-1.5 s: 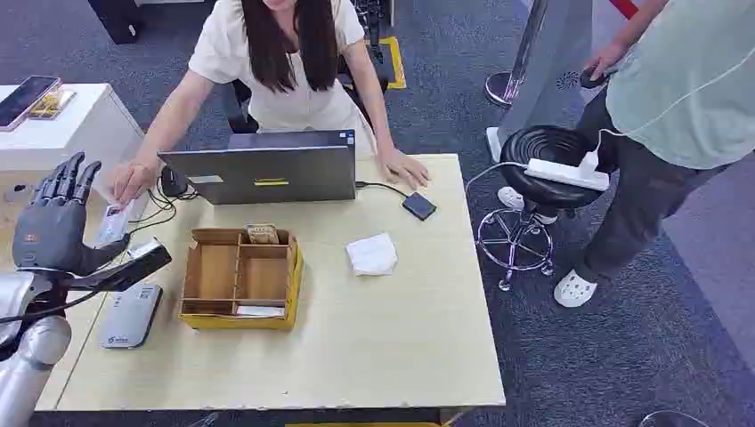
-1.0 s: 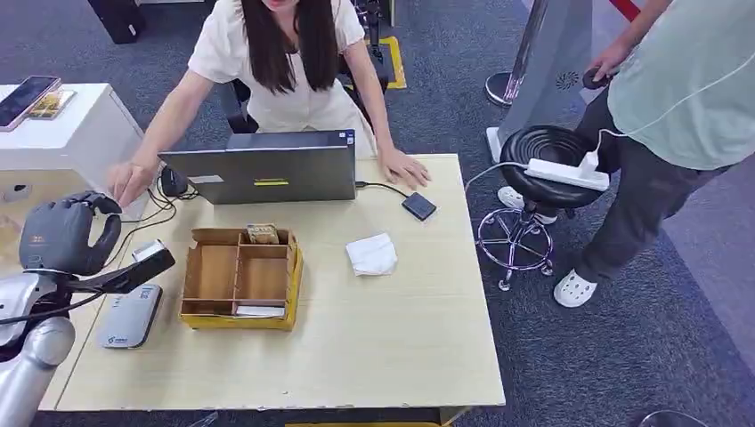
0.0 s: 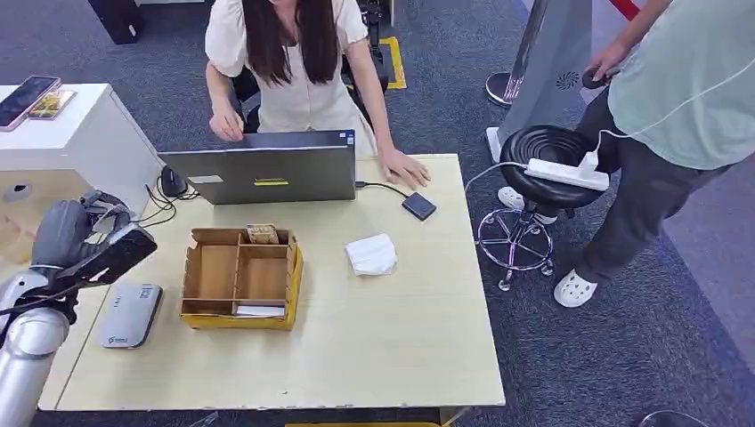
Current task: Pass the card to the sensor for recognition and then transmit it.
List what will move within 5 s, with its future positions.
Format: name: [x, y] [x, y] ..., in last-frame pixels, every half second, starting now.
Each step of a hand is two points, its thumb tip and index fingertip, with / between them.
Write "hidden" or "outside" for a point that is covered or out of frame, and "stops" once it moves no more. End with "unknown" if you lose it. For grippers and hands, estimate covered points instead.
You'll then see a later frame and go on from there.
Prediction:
white ID card: [103, 225] [98, 232] [93, 240] [83, 244] [74, 254] [95, 279] [101, 292] [106, 300] [114, 311] [124, 316] [131, 319]
robot hand: [123, 218]/[123, 209] [111, 225]/[108, 217] [99, 232]/[92, 225] [86, 236]/[79, 229] [87, 246]/[87, 234] [110, 272]/[107, 260] [114, 285]/[112, 274] [118, 295]/[116, 283] [127, 308]/[125, 296] [137, 315]/[134, 304] [145, 319]/[142, 308]
seated person's left hand: [241, 130]/[237, 139] [251, 129]/[246, 138] [261, 128]/[255, 137] [269, 127]/[262, 137] stops

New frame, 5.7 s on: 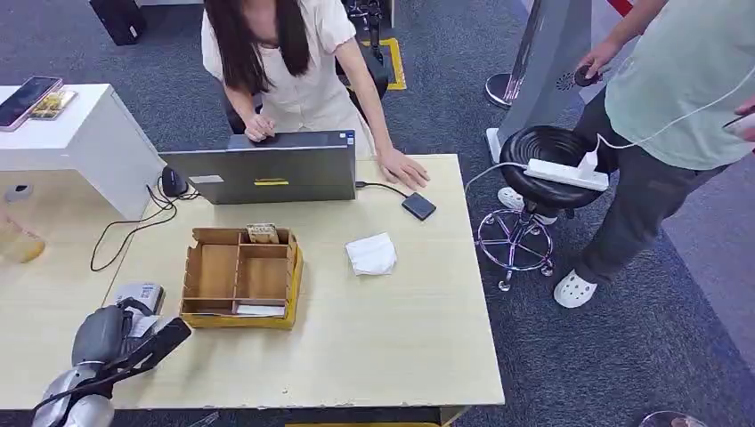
white ID card: [139, 323] [121, 300] [120, 210] [146, 159] [165, 160] [225, 85] [106, 78] [77, 98] stops
robot hand: [153, 323]/[150, 311] [137, 295]/[134, 283] [131, 208]/[127, 192] [164, 158]/[137, 136] [181, 159]/[163, 134] [195, 164]/[160, 118] [169, 171]/[155, 100] [127, 203]/[147, 121] [73, 217]/[133, 138] [81, 284]/[147, 207] [89, 299]/[149, 224]
seated person's left hand: [272, 127]/[265, 137] [272, 127]/[265, 137] [231, 117]/[224, 124] [168, 119]/[145, 110] [169, 133]/[155, 129] [208, 81]/[199, 86] [120, 66]/[111, 70] [99, 83]/[88, 83] [167, 81]/[153, 81] [235, 136]/[230, 144] [237, 140]/[229, 146]

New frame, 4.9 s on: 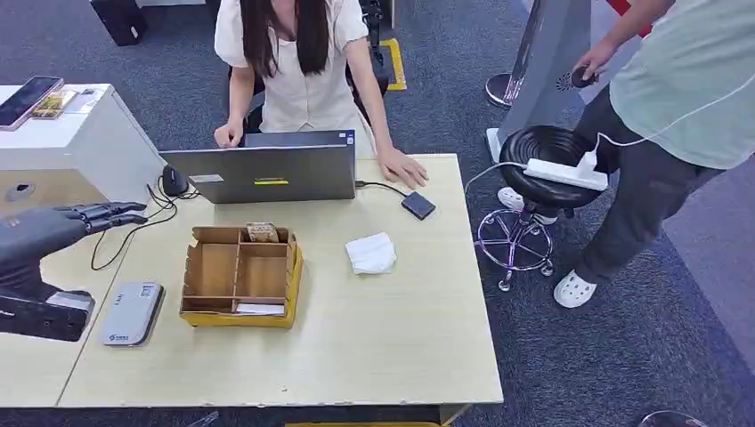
robot hand: [86, 295]/[147, 219] [103, 316]/[155, 241] [132, 335]/[178, 266] [138, 342]/[182, 273] [139, 346]/[181, 276] [139, 350]/[181, 278] [137, 363]/[177, 289] [134, 376]/[173, 300] [137, 386]/[173, 308] [162, 382]/[191, 306] [183, 369]/[202, 293]

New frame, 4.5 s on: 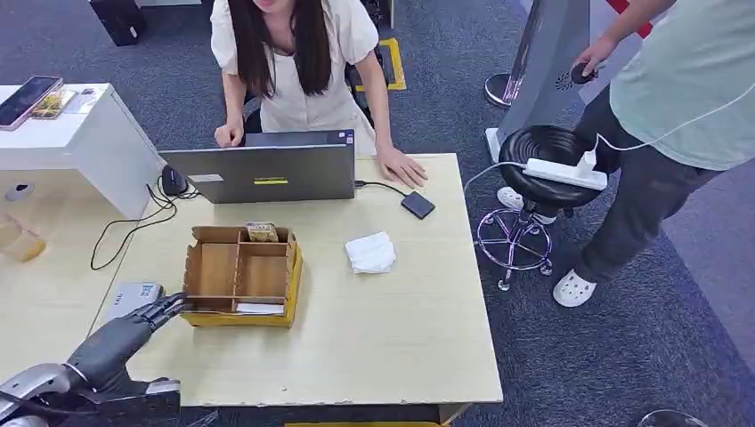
robot hand: [162, 382]/[191, 306] [183, 369]/[202, 293] [204, 355]/[212, 281] [218, 344]/[218, 271] [221, 336]/[218, 265] [214, 323]/[206, 255] [208, 319]/[201, 253] [202, 315]/[196, 250] [195, 301]/[199, 280] [193, 299]/[197, 284] [196, 305]/[201, 271]

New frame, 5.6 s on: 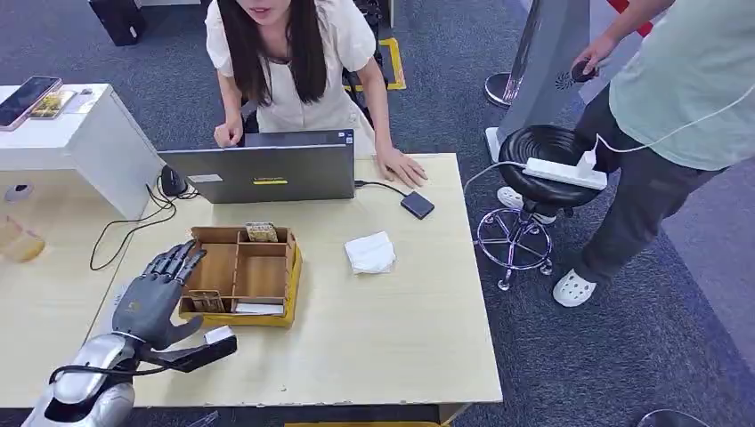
robot hand: [201, 318]/[204, 251] [201, 321]/[208, 254] [202, 323]/[211, 256] [202, 326]/[214, 259] [201, 325]/[214, 259] [197, 324]/[214, 259] [196, 325]/[214, 260] [195, 323]/[214, 269] [194, 319]/[211, 280] [192, 311]/[202, 291] [189, 301]/[194, 292]

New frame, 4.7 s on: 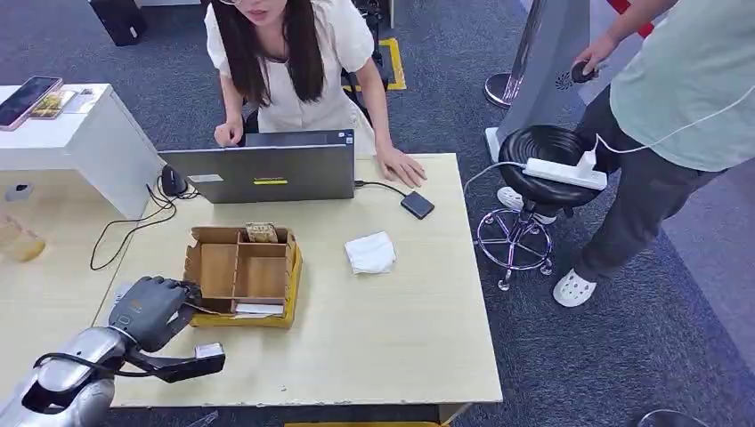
yellow printed card: [202, 309] [199, 303] [161, 268] [131, 241] [146, 130] [171, 113] [193, 103] [212, 95] [248, 96] [309, 111] [375, 145]
robot hand: [191, 307]/[197, 296] [187, 297]/[192, 289] [146, 264]/[157, 251] [116, 238]/[130, 221] [126, 133]/[136, 112] [149, 123]/[155, 103] [148, 129]/[140, 91] [136, 140]/[112, 78] [130, 147]/[96, 71] outside outside
seated person's left hand: [238, 140]/[230, 146] [237, 138]/[229, 145] [234, 129]/[226, 137] [209, 124]/[209, 136] [134, 113]/[137, 144] [171, 98]/[165, 110] [189, 91]/[182, 98] [202, 86]/[195, 94] [234, 90]/[229, 98] [290, 107]/[286, 115] [294, 126]/[295, 136]
seated person's right hand: [388, 178]/[413, 186] [388, 178]/[413, 186] [388, 178]/[413, 186] [388, 178]/[413, 186] [388, 178]/[413, 186] [388, 178]/[413, 186] [388, 178]/[413, 186] [388, 178]/[413, 186] [362, 154]/[379, 163] [315, 107]/[315, 114] [374, 142]/[385, 141]

